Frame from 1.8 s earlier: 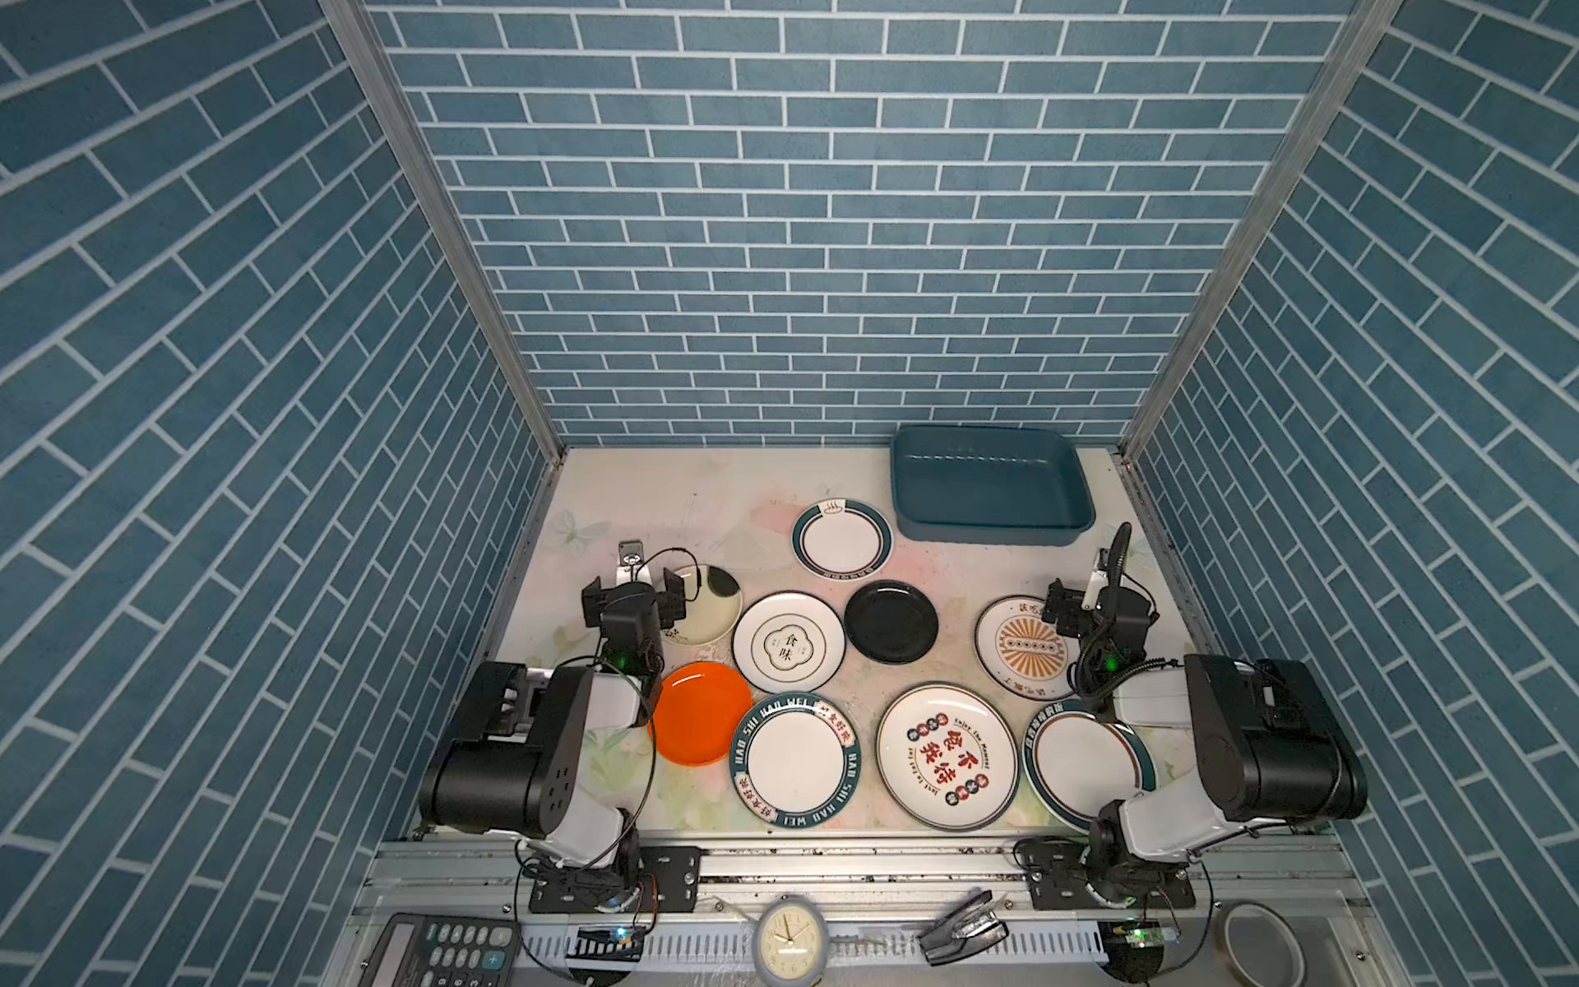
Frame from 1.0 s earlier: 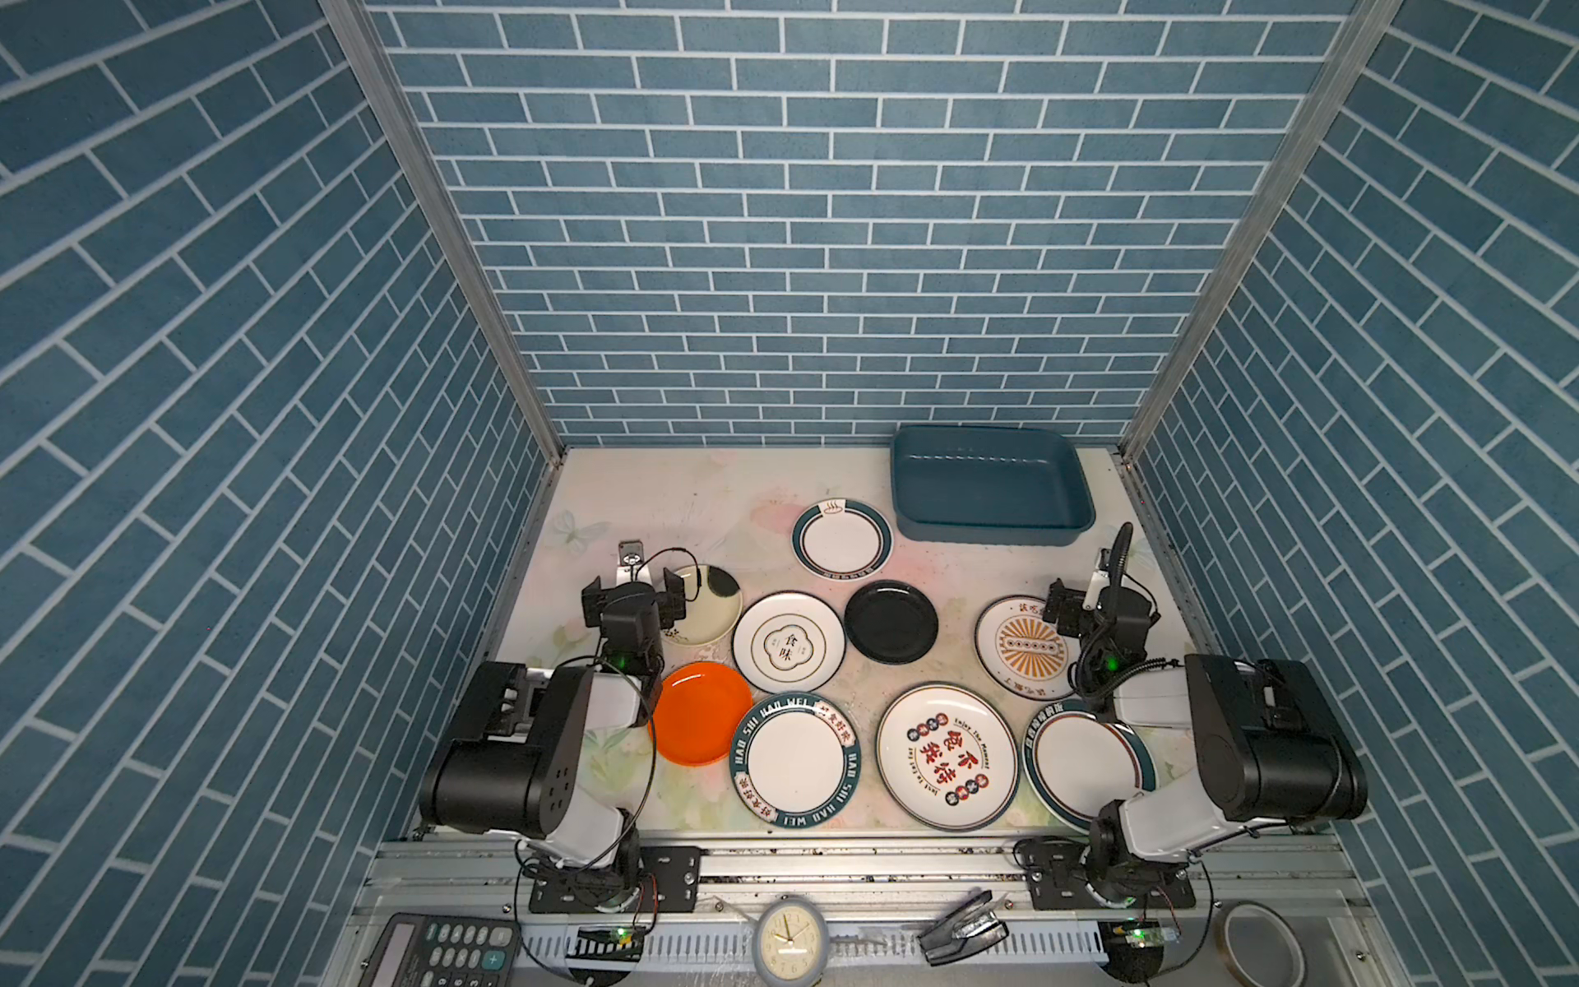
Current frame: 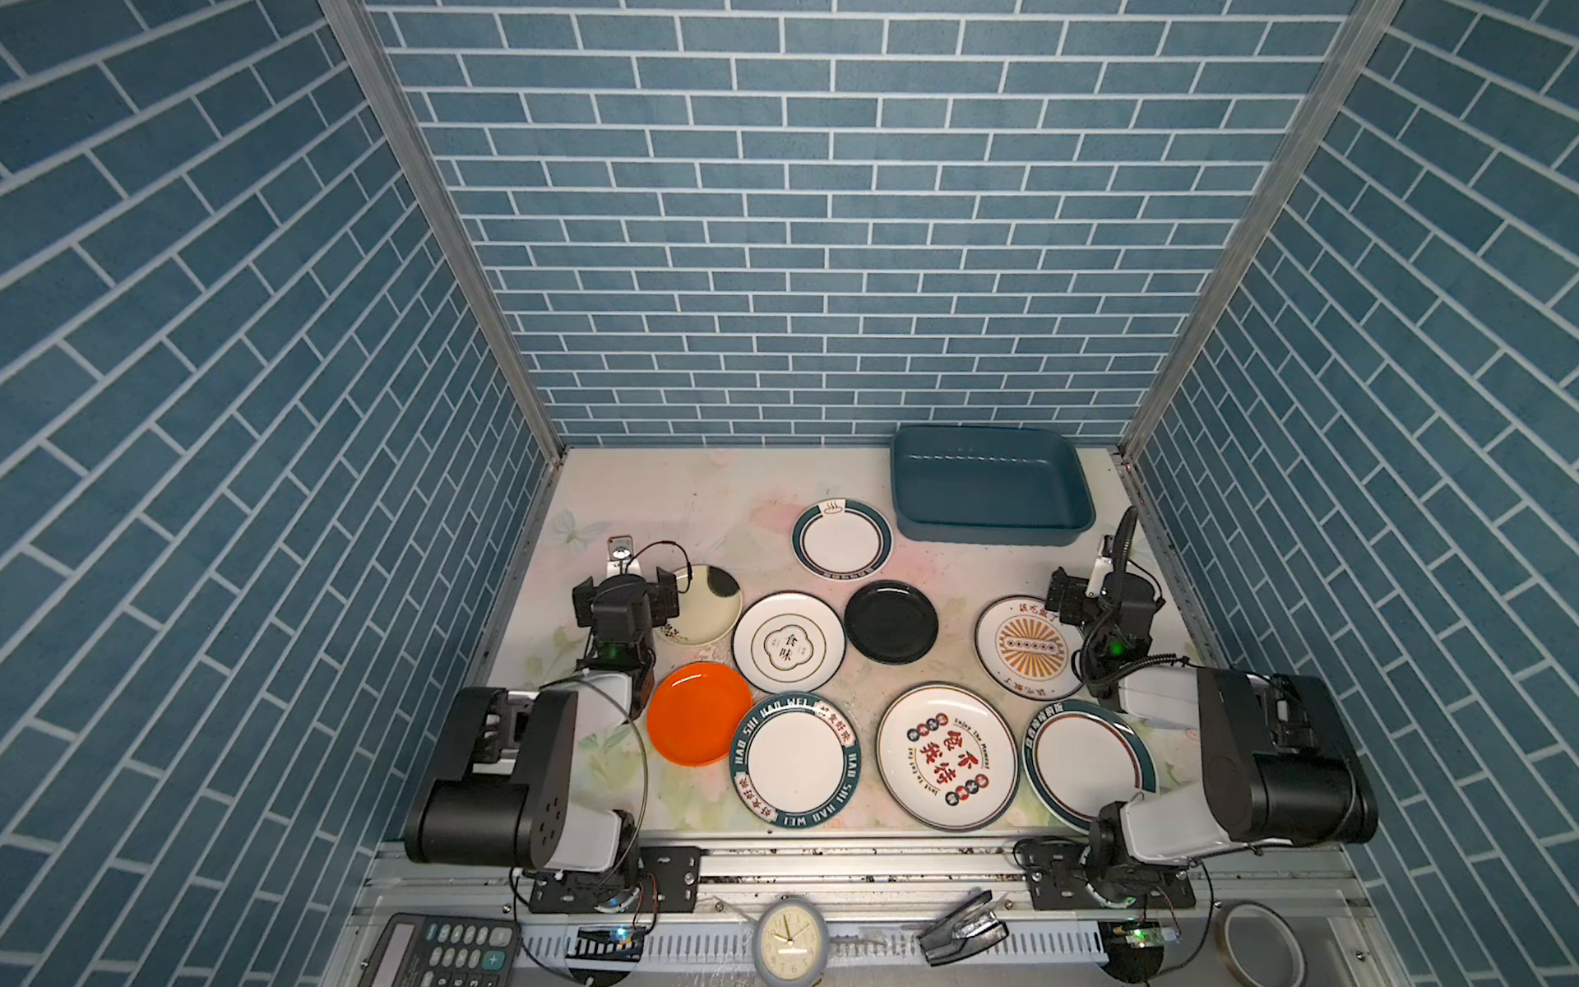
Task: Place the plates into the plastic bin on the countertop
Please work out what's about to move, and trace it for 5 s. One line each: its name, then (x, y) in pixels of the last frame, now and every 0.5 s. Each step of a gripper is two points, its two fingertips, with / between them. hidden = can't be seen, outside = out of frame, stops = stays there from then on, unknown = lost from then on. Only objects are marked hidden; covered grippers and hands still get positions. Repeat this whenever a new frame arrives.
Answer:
white plate with red characters: (947, 755) (947, 755) (947, 755) (947, 755) (947, 755) (947, 755) (947, 755) (946, 755) (940, 755) (928, 727) (921, 704)
robot's left gripper: (595, 580)/(657, 572) (591, 559)/(658, 542) (650, 579)/(717, 571) (678, 576)/(744, 574) (701, 587)/(766, 589) (736, 617)/(798, 619) stops
robot's right gripper: (1063, 568)/(1123, 579) (1065, 533)/(1125, 550) (1035, 628)/(1081, 650) (999, 674)/(1044, 696) (975, 683)/(1019, 702) (965, 693)/(1008, 711) (970, 716)/(1013, 733) (966, 718)/(1009, 736) (967, 722)/(999, 737) (971, 719)/(987, 727) (975, 702)/(980, 706)

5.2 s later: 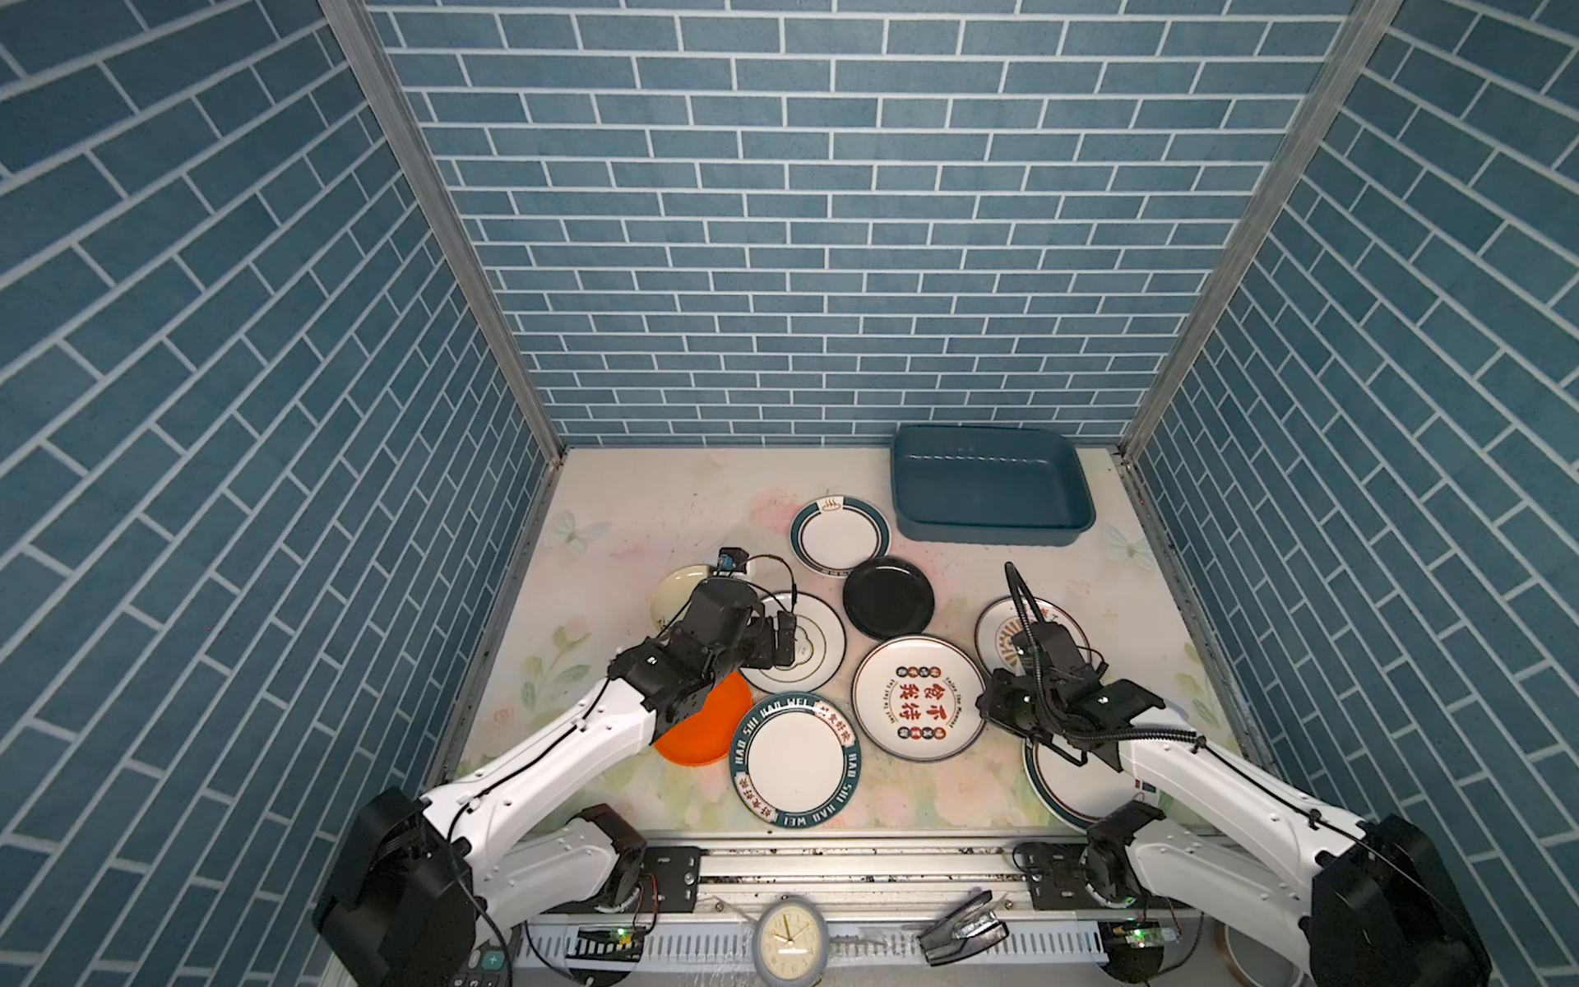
white plate with red characters: (920, 698) (940, 686) (977, 638) (986, 548) (982, 469) (972, 456) (965, 476) (965, 489) stops
robot's left gripper: (733, 617)/(795, 621) (737, 612)/(799, 617) (742, 596)/(804, 602) (739, 592)/(802, 600) (722, 582)/(787, 591) (699, 587)/(767, 597) (698, 591)/(765, 601) (693, 597)/(760, 608) (711, 608)/(775, 618) (729, 580)/(786, 574) (753, 549)/(789, 538)
robot's right gripper: (977, 700)/(981, 703) (998, 690)/(1001, 692) (1044, 654)/(1046, 656) (1046, 555)/(1048, 556) (1031, 468)/(1033, 469) (1018, 451)/(1020, 453) (1009, 466)/(1014, 469) (995, 450)/(1040, 475) (995, 501)/(1037, 530) (993, 567)/(1029, 593) (999, 592)/(1037, 617)

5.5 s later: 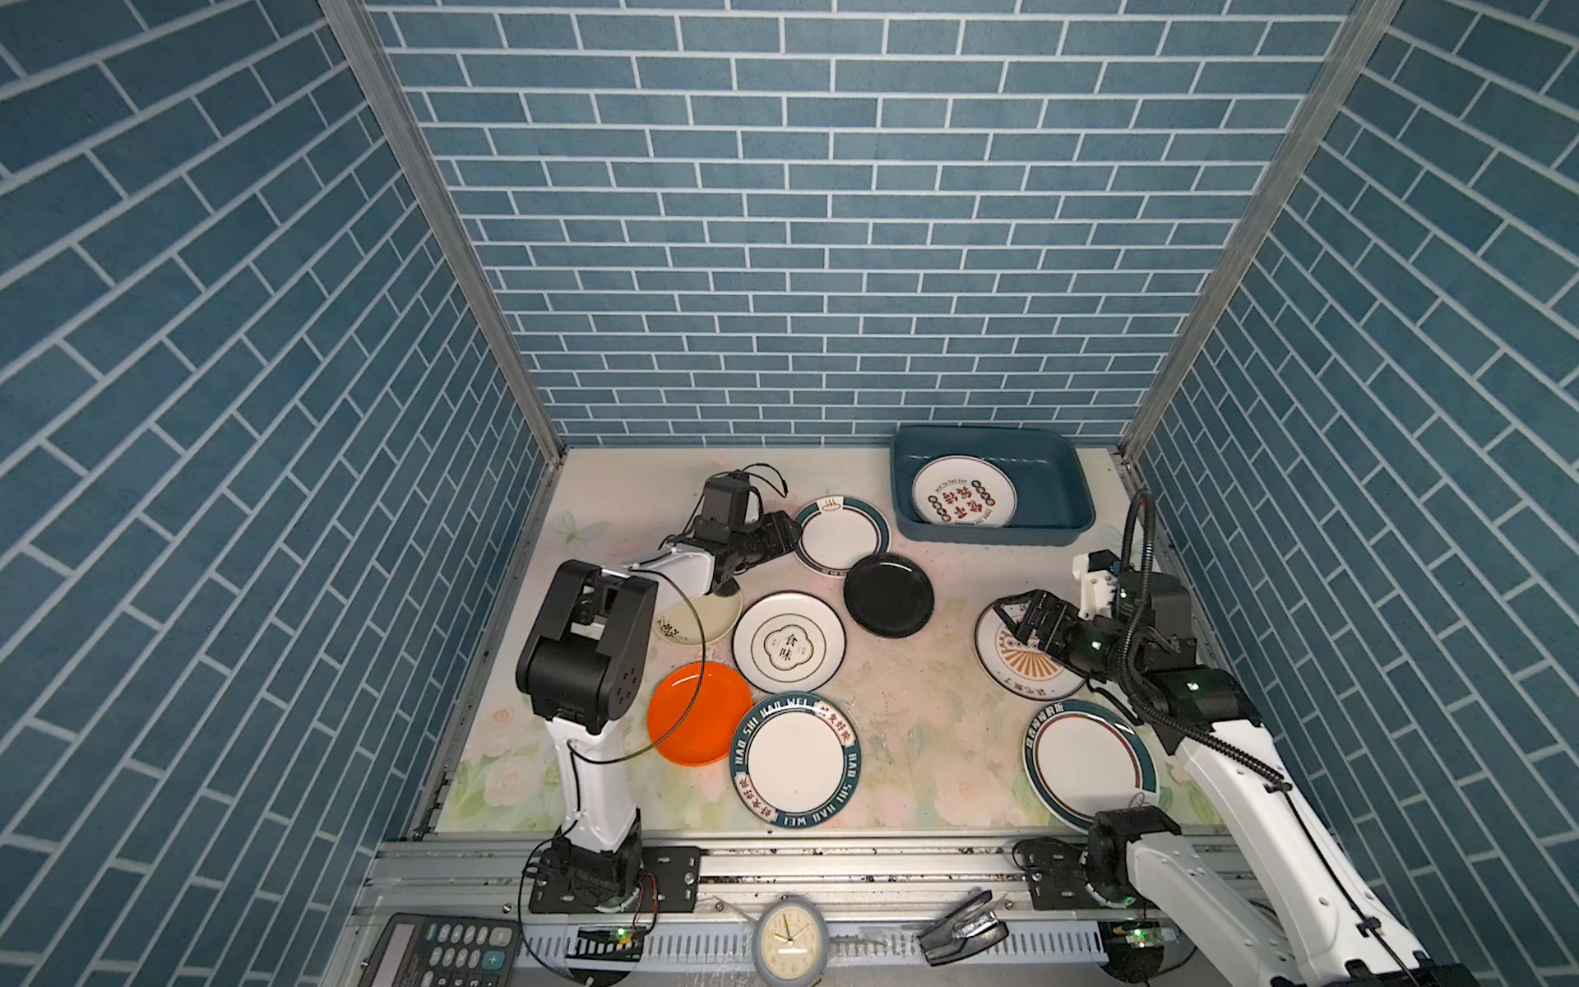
small teal-rimmed plate: (839, 533) (841, 533) (847, 531) (851, 531) (849, 533) (824, 531) (804, 528) (801, 528) (811, 534) (827, 560) (827, 558)
robot's left gripper: (774, 539)/(801, 528) (784, 550)/(803, 540) (797, 546)/(808, 542) (802, 537)/(805, 536) (798, 538)/(801, 537) (777, 529)/(779, 529) (760, 523)/(762, 523) (756, 519)/(758, 518) (763, 506)/(765, 506) (773, 522)/(775, 521) (769, 539)/(780, 532)
robot's right gripper: (998, 603)/(1035, 628) (997, 605)/(1033, 630) (996, 610)/(1033, 635) (998, 609)/(1035, 635) (996, 611)/(1033, 638) (994, 612)/(1031, 639) (994, 612)/(1031, 639) (992, 608)/(1026, 637) (974, 593)/(999, 622) (928, 588)/(952, 613) (917, 587)/(940, 612)

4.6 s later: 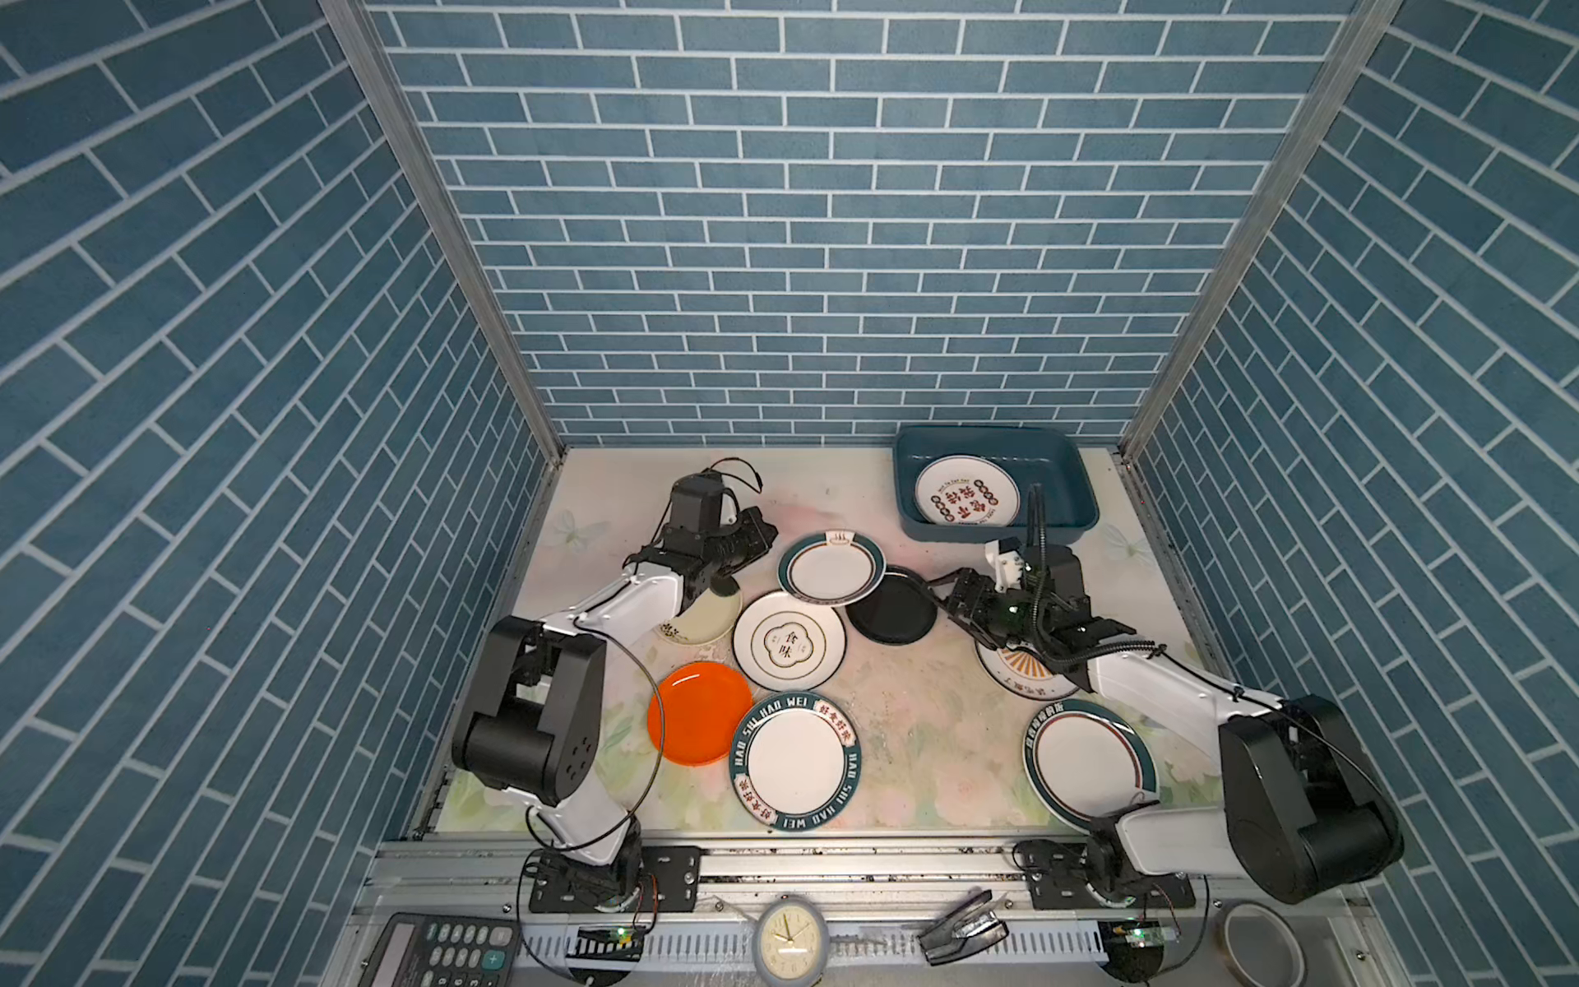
small teal-rimmed plate: (832, 568) (823, 553) (818, 545) (819, 545) (821, 544) (824, 542) (824, 532) (829, 507) (852, 520) (886, 537) (897, 552)
robot's left gripper: (775, 530)/(776, 529) (767, 531)/(788, 519) (761, 542)/(795, 526) (760, 550)/(793, 530) (772, 554)/(788, 539) (779, 548)/(781, 547) (778, 541)/(780, 540) (774, 507)/(775, 505) (805, 525)/(806, 524) (823, 535)/(825, 534) (838, 549)/(840, 548)
robot's right gripper: (923, 587)/(947, 612) (917, 586)/(940, 611) (937, 579)/(962, 603) (949, 590)/(977, 614) (951, 591)/(979, 614) (953, 590)/(981, 614) (953, 597)/(983, 621) (951, 599)/(982, 623) (940, 587)/(966, 610) (937, 573)/(956, 591) (939, 569)/(955, 585)

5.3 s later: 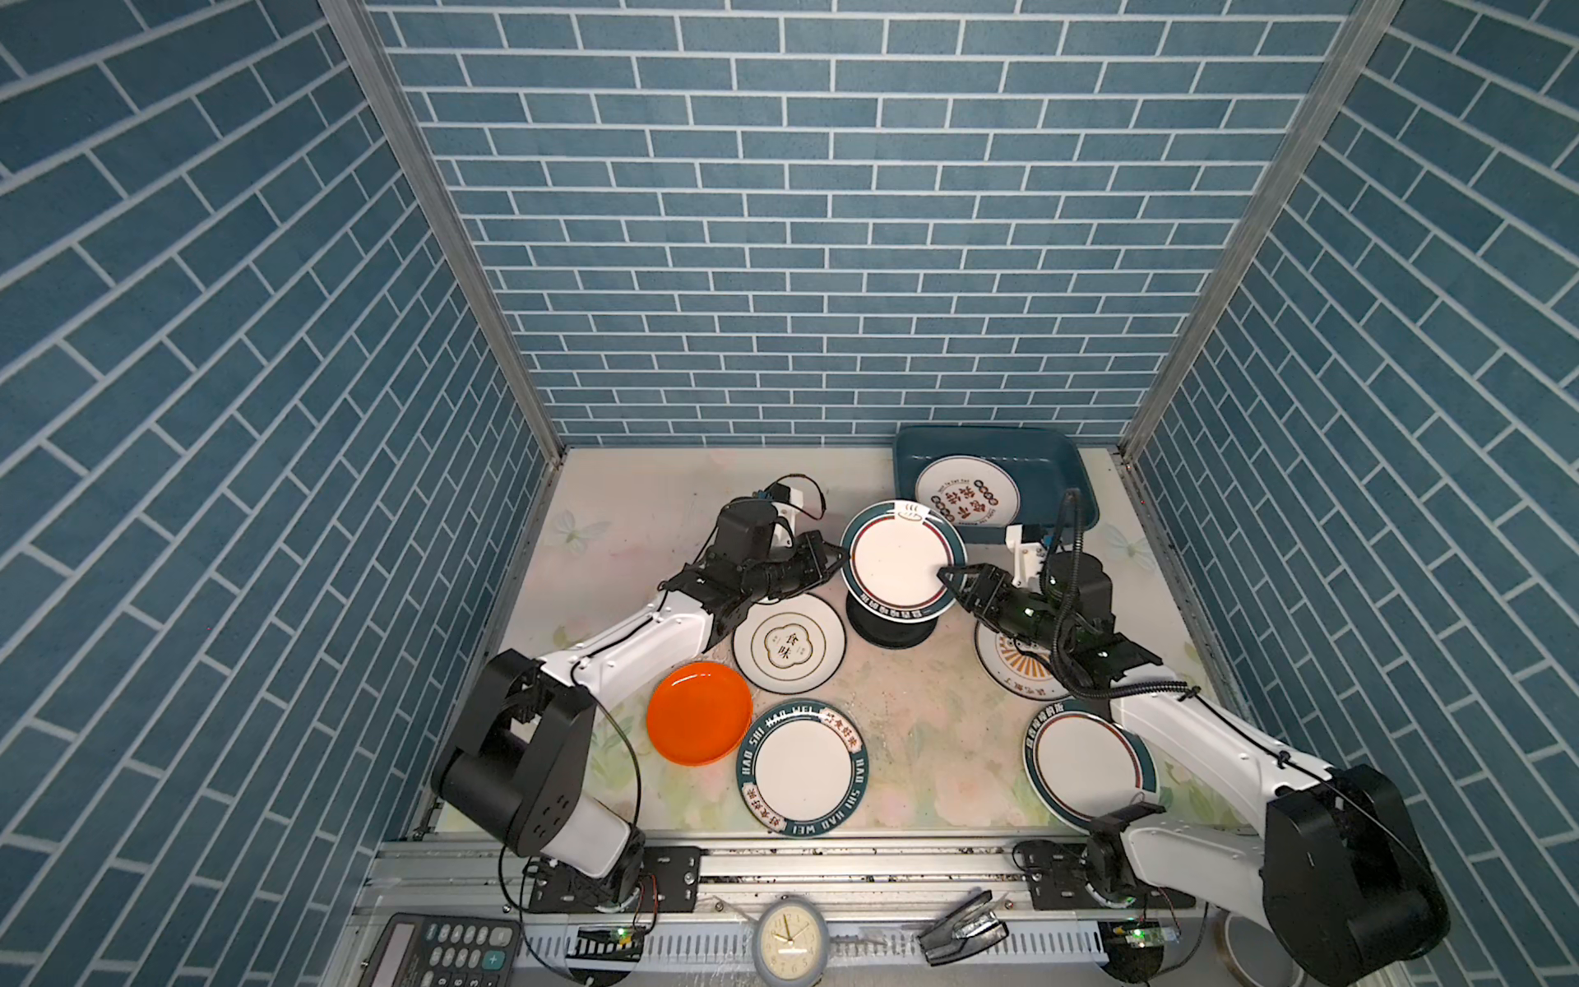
small teal-rimmed plate: (903, 560) (907, 566) (924, 566) (977, 512) (999, 471) (993, 468) (983, 467) (971, 480) (962, 491) stops
robot's left gripper: (847, 555)/(849, 554) (845, 560)/(853, 556) (823, 544)/(865, 533) (784, 542)/(834, 534) (761, 540)/(816, 534) (741, 554)/(797, 547) (731, 550)/(789, 543) (734, 545)/(790, 538) (742, 549)/(797, 542) (744, 553)/(800, 548) (759, 571)/(812, 569)
robot's right gripper: (940, 572)/(953, 584) (951, 571)/(951, 572) (965, 581)/(966, 582) (1017, 524)/(1019, 525) (1042, 480)/(1043, 481) (1028, 472)/(1029, 473) (1016, 469)/(1017, 470) (1001, 486)/(1006, 491) (985, 459)/(1018, 486) (1009, 485)/(1051, 511) (1068, 603)/(1125, 641)

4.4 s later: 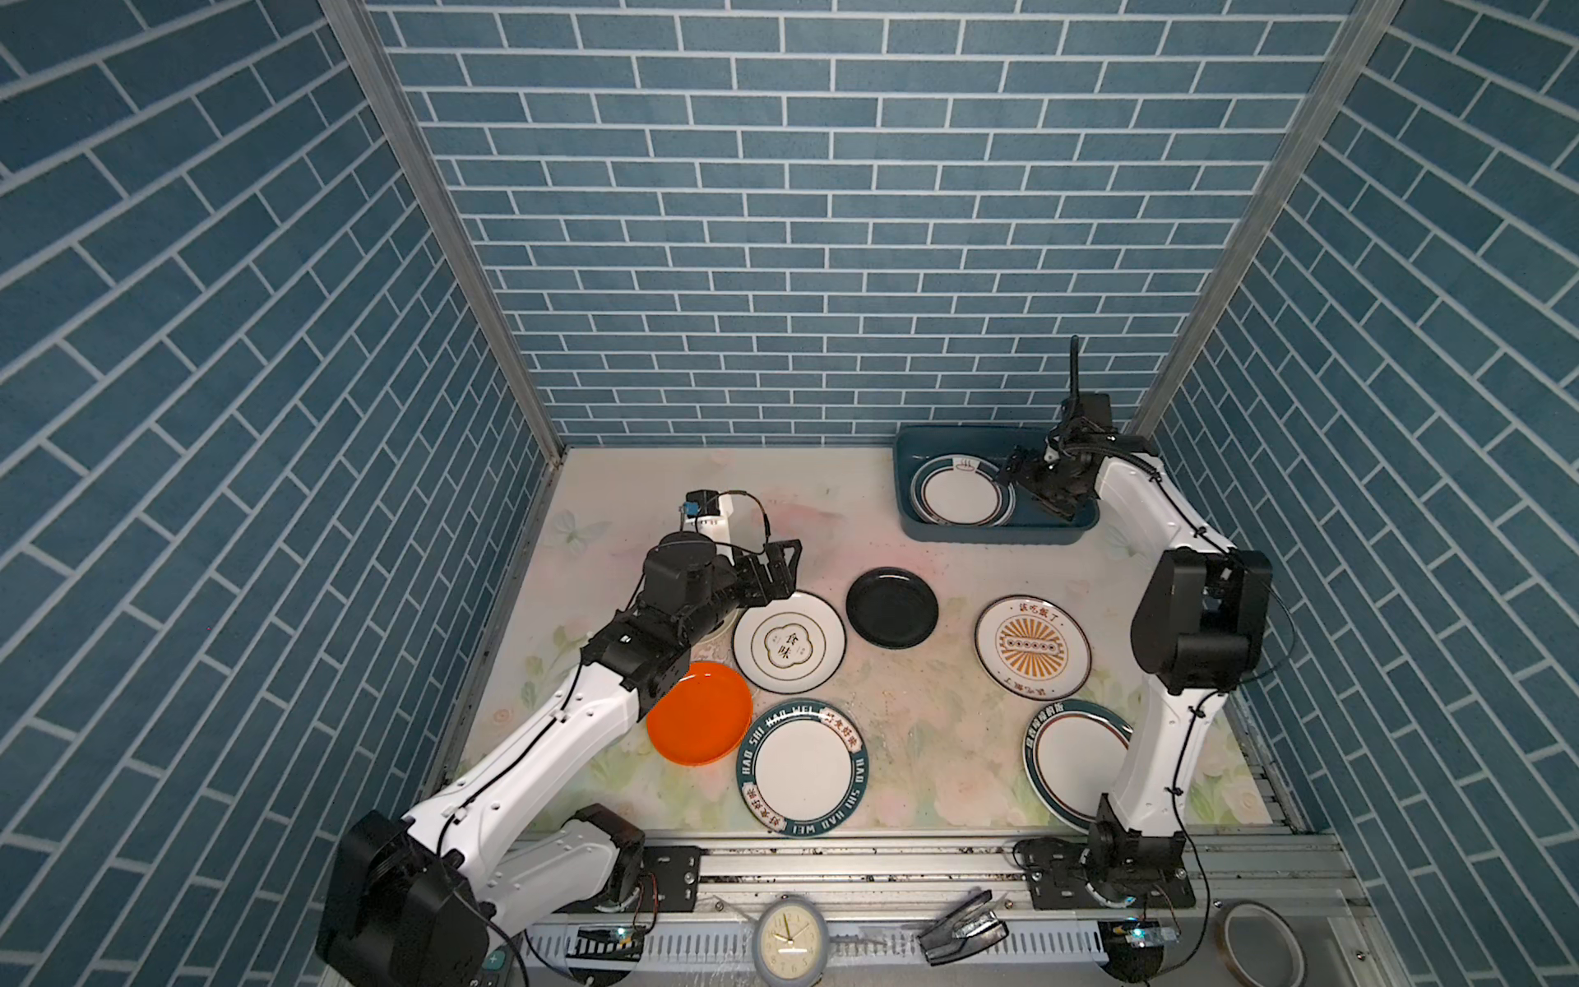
large plate with teal and red rim: (1090, 762) (1090, 762) (1090, 762) (1090, 762) (1090, 762) (1090, 761) (1089, 753) (1104, 745) stops
robot's left gripper: (743, 551)/(799, 545) (755, 569)/(809, 567) (775, 572)/(824, 569) stops
robot's right gripper: (997, 477)/(1036, 503) (1056, 581)/(1111, 615) (1072, 665)/(1125, 713) (1092, 693)/(1147, 745) (1091, 715)/(1144, 769) (1071, 713)/(1119, 766) (1061, 685)/(1102, 734) (1043, 647)/(1076, 692) (1052, 654)/(1089, 700) (1123, 684)/(1174, 744) (1148, 716)/(1194, 782)

